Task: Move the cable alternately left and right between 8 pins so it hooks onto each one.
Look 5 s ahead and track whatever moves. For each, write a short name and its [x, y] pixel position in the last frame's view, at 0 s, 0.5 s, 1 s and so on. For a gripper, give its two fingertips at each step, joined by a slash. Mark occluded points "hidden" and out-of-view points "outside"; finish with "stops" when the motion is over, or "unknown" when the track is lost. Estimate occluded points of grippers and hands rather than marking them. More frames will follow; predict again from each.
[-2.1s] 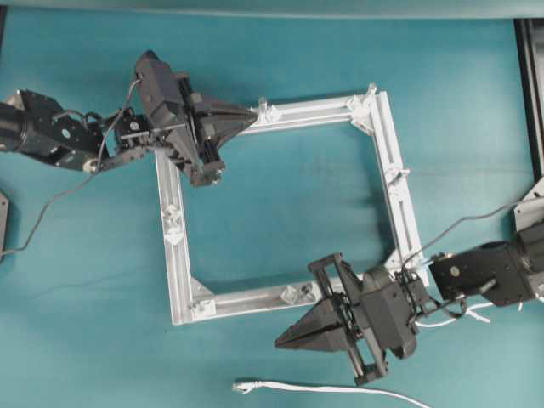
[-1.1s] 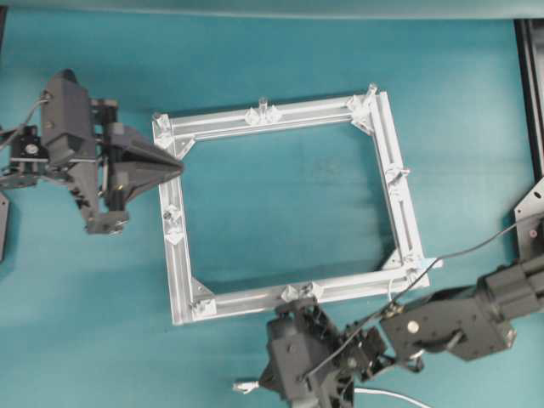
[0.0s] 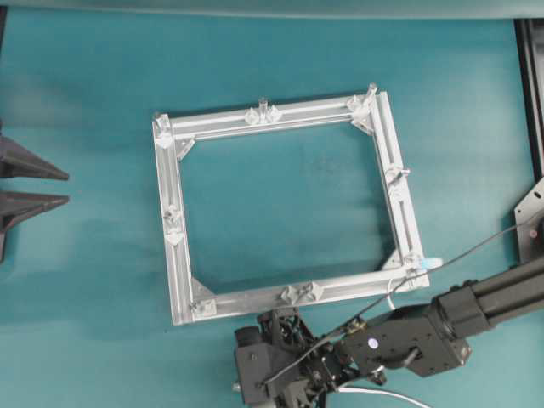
white network cable: [395, 349] [395, 349] [399, 351] [412, 343] [431, 328] [425, 306] [417, 314] [413, 320] [409, 326] [395, 323] [380, 318]
robot's right gripper: outside/[243, 367] [248, 401]/[244, 374] [247, 395]/[246, 381] [304, 394]/[303, 379] [339, 318]/[343, 305] [313, 221]/[321, 212] [259, 217]/[267, 209] [224, 284]/[231, 273] [225, 348]/[231, 335] [187, 392]/[193, 379] [136, 390]/[143, 376]

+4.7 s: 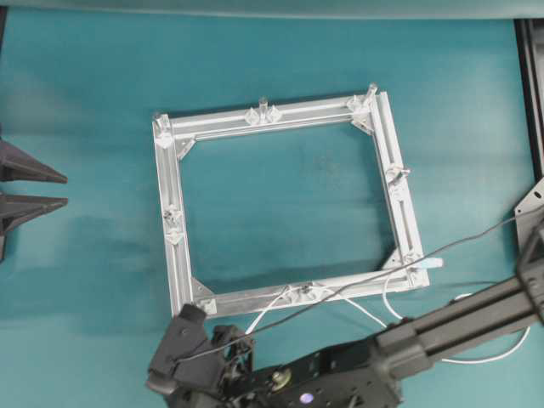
white network cable: [387, 320] [375, 316] [368, 311] [364, 307] [355, 298] [341, 287] [328, 285] [318, 284] [308, 282] [298, 279] [288, 276]
robot's right gripper: [165, 400]/[172, 386] [123, 342]/[131, 330] [123, 283]/[132, 273] [159, 261]/[169, 252] [201, 226]/[212, 219] [197, 165]/[206, 158] [164, 146]/[174, 139] [122, 159]/[131, 151] [104, 149]/[114, 141] [115, 103]/[125, 97] [140, 82]/[151, 78]

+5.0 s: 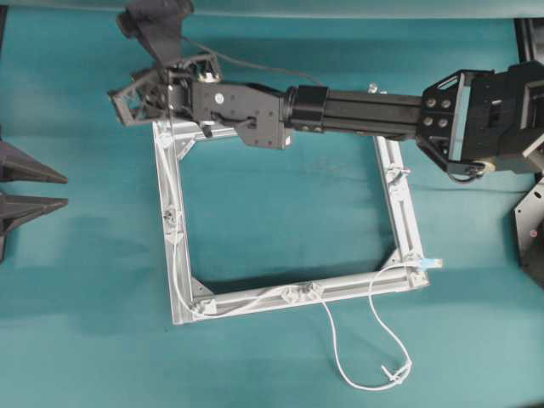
white network cable: [287, 275] [287, 275] [286, 273] [279, 263] [271, 251] [265, 239] [262, 224] [261, 206] [263, 195] stops
robot's right gripper: [141, 83]/[152, 79] [170, 98]/[181, 94] [169, 121]/[180, 116] [188, 143]/[198, 138] [201, 173]/[210, 166] [259, 177]/[268, 170] [316, 150]/[325, 144] [370, 110]/[380, 104] [397, 72]/[409, 66] [399, 46]/[410, 41] [408, 80]/[418, 76]

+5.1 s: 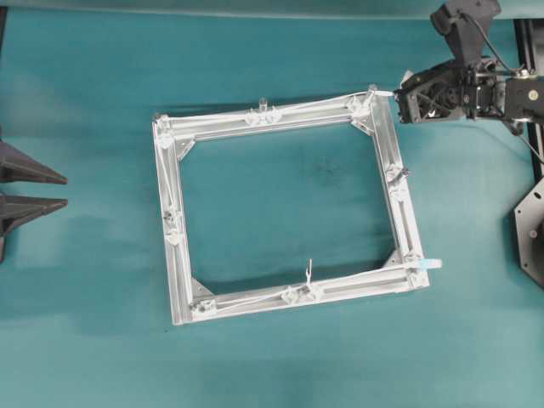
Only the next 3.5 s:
robot's right gripper: [409, 88]/[419, 84] [396, 95]/[405, 95] [383, 113]/[389, 114] [381, 121]/[395, 122] [397, 111]/[427, 115] [418, 107]/[442, 108] [407, 126]/[423, 106] [459, 164]/[462, 120]

